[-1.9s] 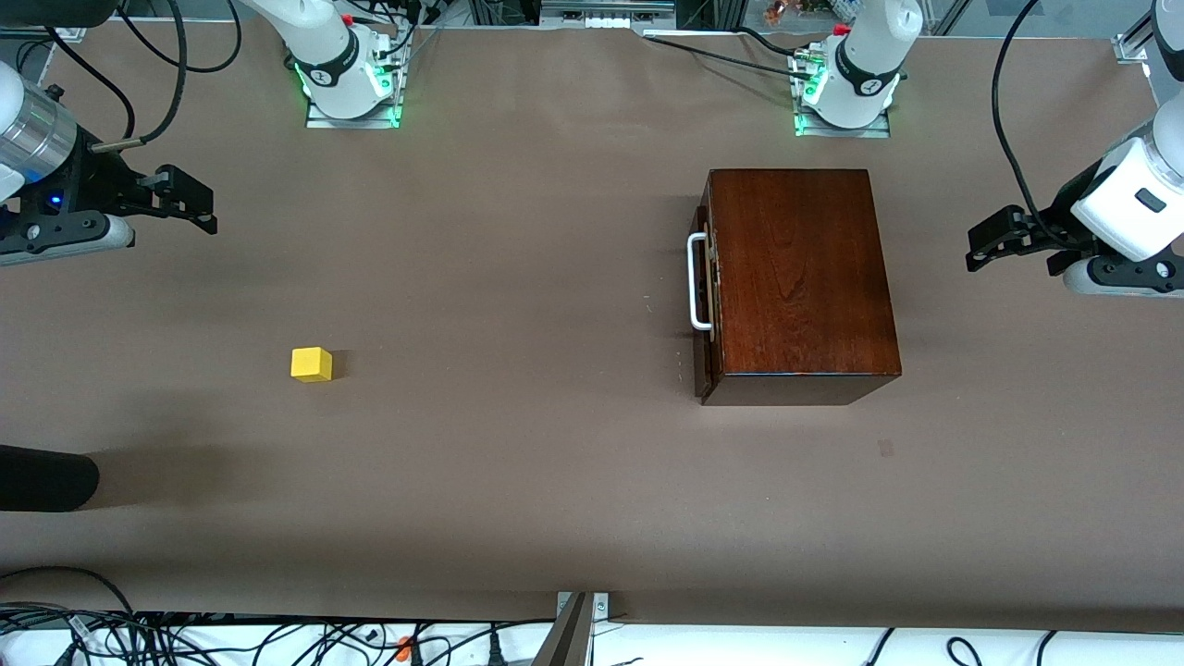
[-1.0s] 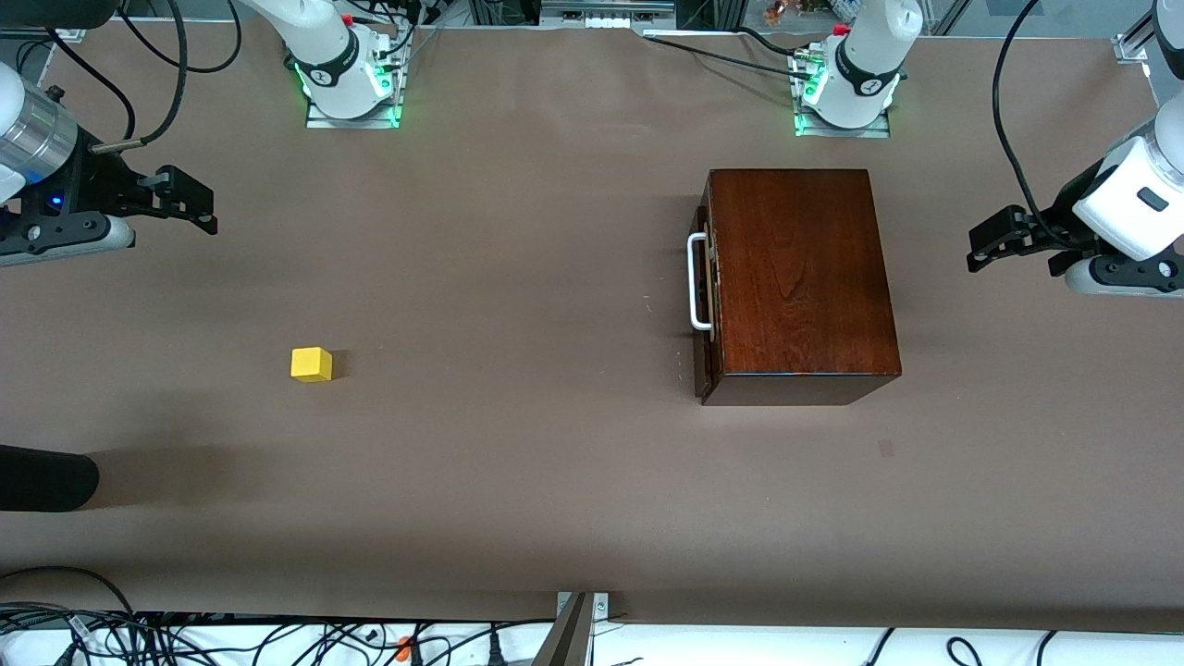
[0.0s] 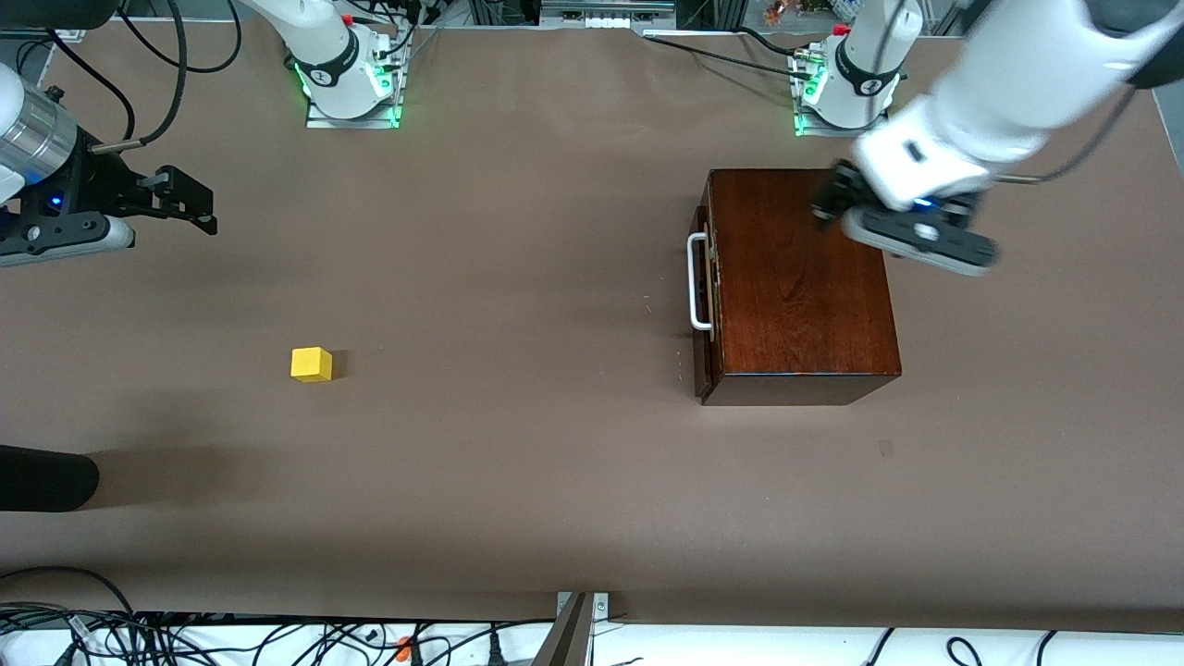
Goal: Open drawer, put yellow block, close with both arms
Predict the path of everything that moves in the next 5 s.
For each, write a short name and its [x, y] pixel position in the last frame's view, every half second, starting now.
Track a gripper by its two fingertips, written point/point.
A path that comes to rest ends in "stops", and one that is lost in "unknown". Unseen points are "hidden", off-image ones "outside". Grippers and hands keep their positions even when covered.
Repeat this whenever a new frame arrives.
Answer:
robot's left gripper: [825, 226]/[897, 250] [665, 180]/[731, 204] [594, 177]/[654, 186] [607, 222]/[663, 219] [623, 254]/[678, 249] [637, 270]/[689, 269] [651, 282]/[702, 281] [649, 288]/[699, 286] [638, 290]/[689, 289] [625, 287]/[674, 288] [619, 286]/[669, 288]
robot's right gripper: [136, 240]/[211, 229] [135, 240]/[211, 229] [135, 240]/[211, 229] [136, 241]/[211, 229] [142, 254]/[216, 242] [138, 278]/[210, 269] [160, 302]/[227, 291] [198, 336]/[259, 325] [229, 358]/[286, 348] [269, 370]/[319, 364] [286, 365]/[323, 359]

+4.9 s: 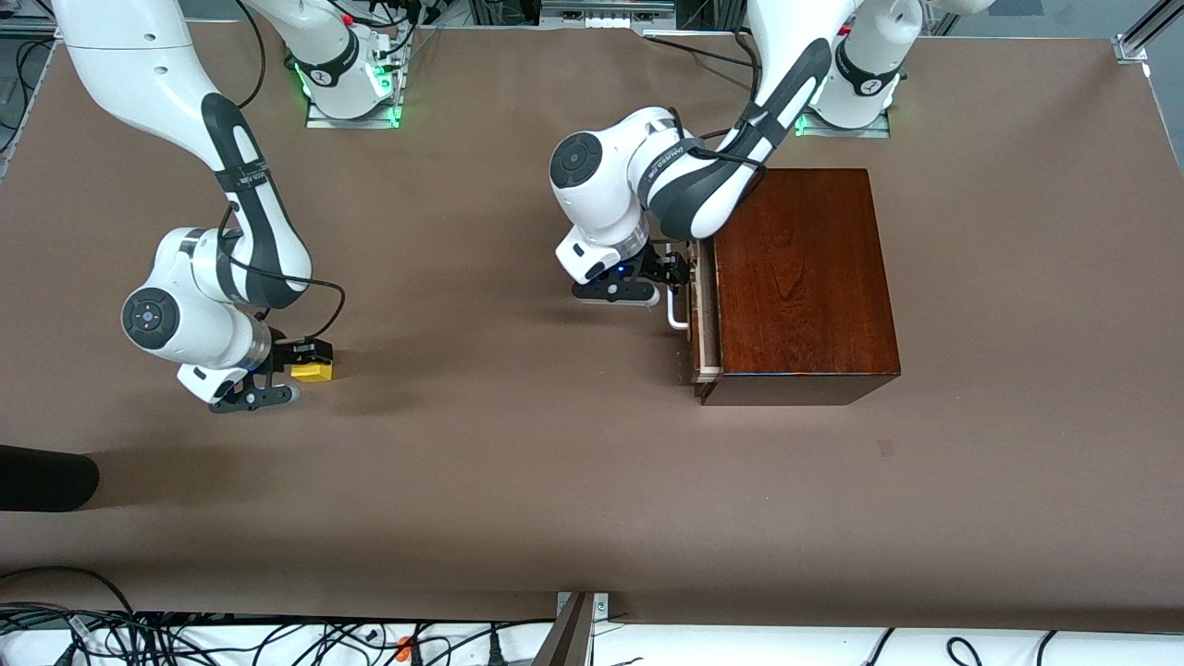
yellow block: [311, 364] [311, 364] [286, 369] [217, 321] [214, 316] [216, 316] [218, 316] [233, 315] [259, 312] [303, 305] [459, 273]
wooden drawer with white handle: [757, 283] [750, 283] [738, 283] [726, 283] [712, 283] [700, 283] stops
robot's left gripper: [623, 286]/[672, 288] [615, 287]/[664, 288] [601, 287]/[651, 286] [589, 288]/[639, 287] [577, 286]/[627, 286] [568, 287]/[618, 286] [554, 283]/[605, 282] [547, 247]/[601, 246] [633, 211]/[700, 208] [792, 195]/[866, 201] [942, 206]/[1019, 217]
robot's right gripper: [280, 367]/[325, 360] [293, 363]/[321, 358] [267, 367]/[297, 360] [198, 316]/[233, 308] [194, 310]/[229, 301] [199, 310]/[233, 301] [199, 311]/[234, 302] [198, 311]/[233, 302] [200, 312]/[235, 302] [281, 305]/[315, 286] [463, 281]/[489, 251]

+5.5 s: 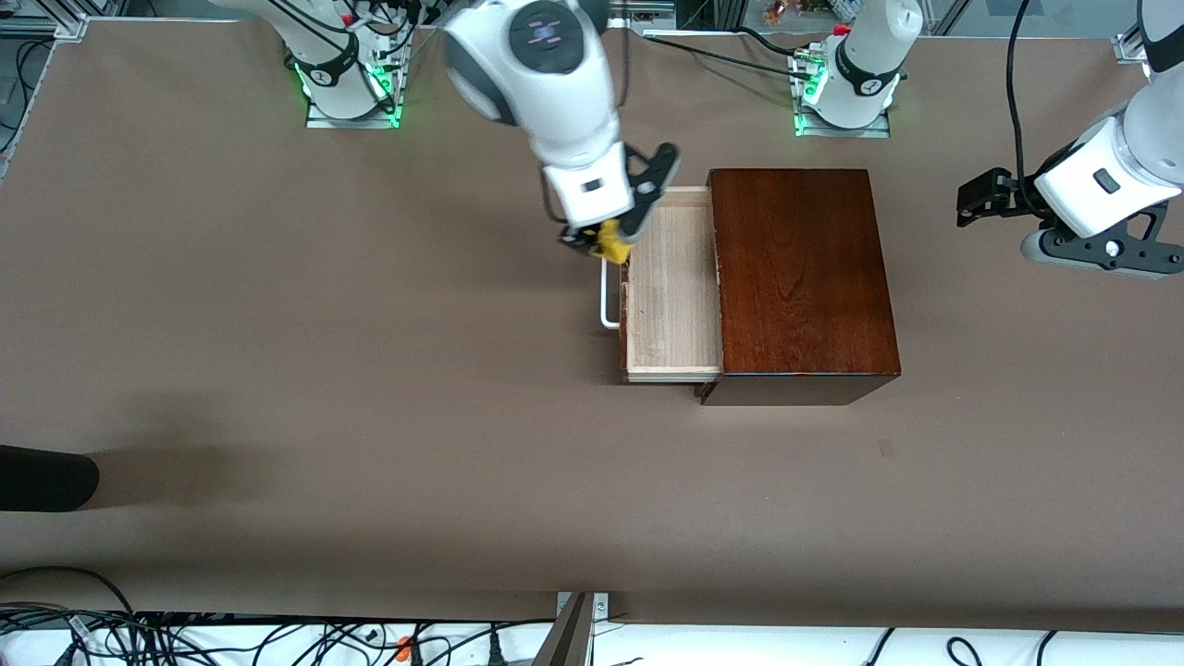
yellow block: [614, 242] [642, 241] [654, 248] [651, 261] stops
robot's left gripper: [962, 219]/[1038, 230] [964, 222]/[1040, 233] [958, 232]/[1033, 239] [964, 233]/[1038, 239] [964, 234]/[1039, 240] [965, 236]/[1040, 242] [964, 236]/[1038, 243] [945, 236]/[1019, 244] [809, 208]/[877, 235] [671, 165]/[709, 218] [608, 199]/[613, 255]
robot's right gripper: [594, 250]/[611, 220] [650, 244]/[660, 217] [647, 260]/[652, 233] [647, 273]/[649, 247] [647, 279]/[649, 251] [653, 291]/[656, 246] [601, 304]/[618, 253] [444, 314]/[494, 257] [260, 262]/[337, 206] [130, 204]/[219, 155] [101, 205]/[186, 175]

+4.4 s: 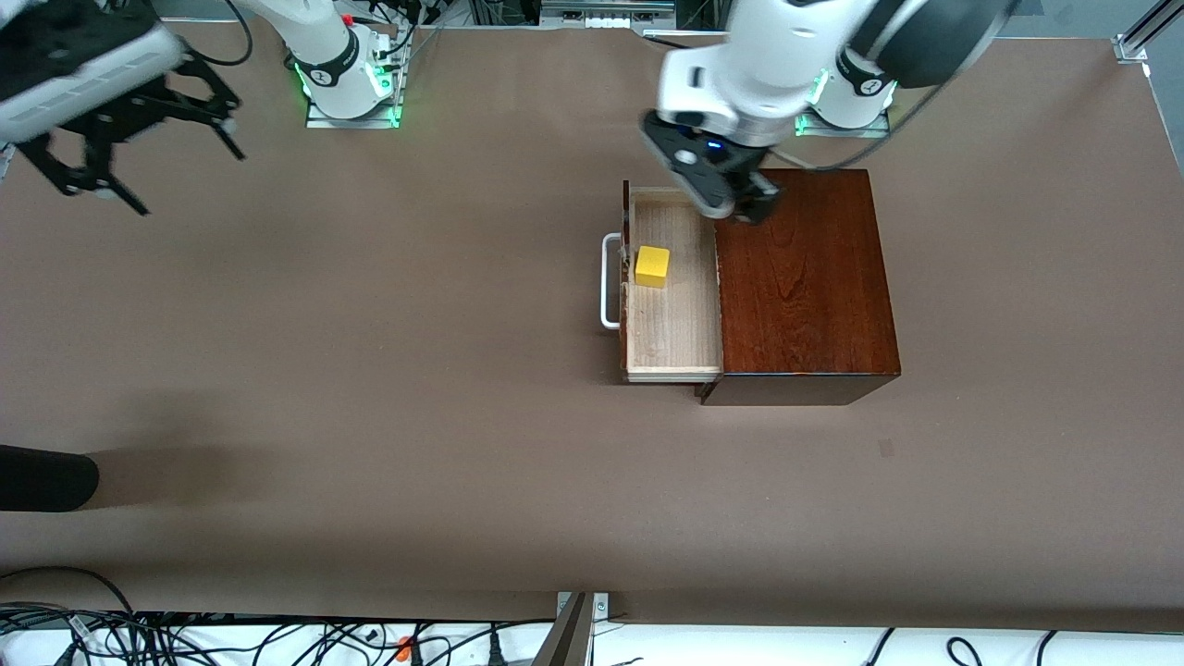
yellow block: [651, 266] [651, 266] [651, 266] [652, 266] [656, 266] [660, 266] [699, 266] hidden hidden hidden hidden
wooden drawer with white handle: [692, 283] [692, 283] [692, 283] [693, 283] [697, 283] [701, 283] [738, 283] [766, 283] [777, 283] stops
robot's left gripper: [687, 166]/[730, 217] [610, 192]/[619, 249] [597, 223]/[592, 273] [603, 247]/[597, 295] [612, 247]/[608, 296] [626, 245]/[623, 294] [665, 248]/[666, 299] [697, 249]/[701, 301] [696, 253]/[708, 304] [648, 233]/[693, 271] [762, 256]/[834, 279]
robot's right gripper: [146, 209]/[234, 159] [95, 201]/[183, 169] [115, 205]/[193, 191] [119, 214]/[196, 204] [97, 214]/[178, 208] [111, 219]/[192, 211] stops

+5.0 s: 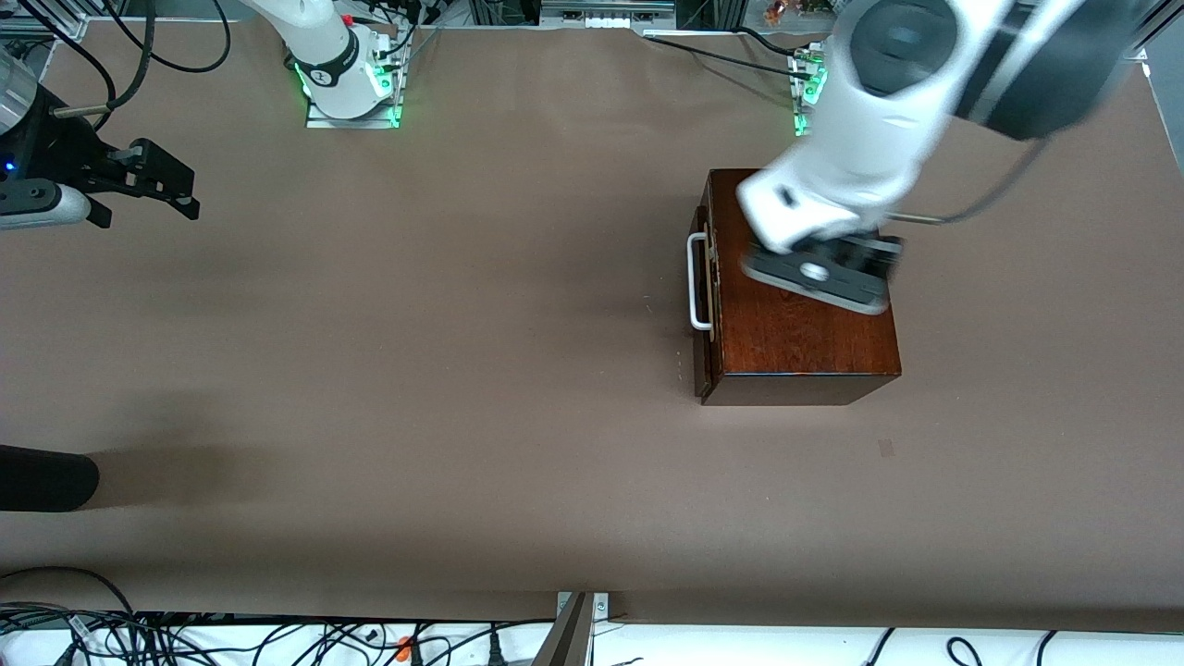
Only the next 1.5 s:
robot's left gripper: [776, 260]/[850, 283] [938, 261]/[1017, 264] [963, 263]/[1040, 268] [965, 262]/[1041, 267]

